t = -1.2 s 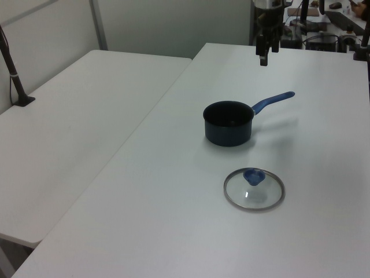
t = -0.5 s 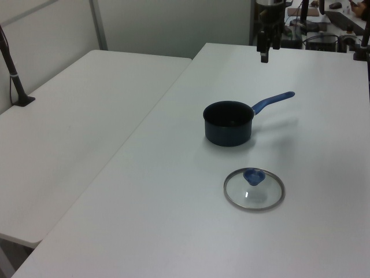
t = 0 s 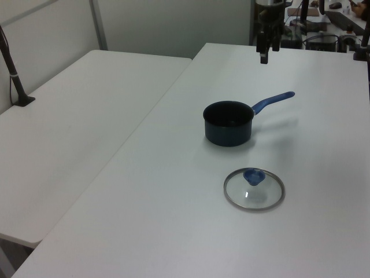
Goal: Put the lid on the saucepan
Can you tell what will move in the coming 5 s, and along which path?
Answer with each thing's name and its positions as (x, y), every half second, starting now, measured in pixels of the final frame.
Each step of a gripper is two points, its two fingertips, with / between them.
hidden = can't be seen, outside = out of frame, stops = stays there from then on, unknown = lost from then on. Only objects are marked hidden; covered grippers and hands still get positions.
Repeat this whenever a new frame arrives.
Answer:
glass lid with blue knob: (254, 188) (254, 188) (254, 188) (254, 188) (254, 189) (256, 189) (258, 172) (252, 138) (241, 107) (237, 105) (232, 109)
gripper: (275, 52)/(264, 63) (269, 66)/(261, 79) (263, 100)/(260, 115) (255, 147)/(251, 165) (253, 169)/(248, 189) (252, 174)/(249, 188) (258, 162)/(255, 175) (250, 118)/(244, 129) (244, 93)/(234, 100) (241, 92)/(231, 99) (237, 96)/(227, 103)

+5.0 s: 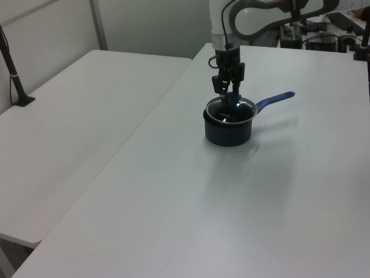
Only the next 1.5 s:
gripper: (236, 96)/(226, 103) (231, 100)/(220, 107) (231, 99)/(220, 106) (233, 97)/(217, 107)

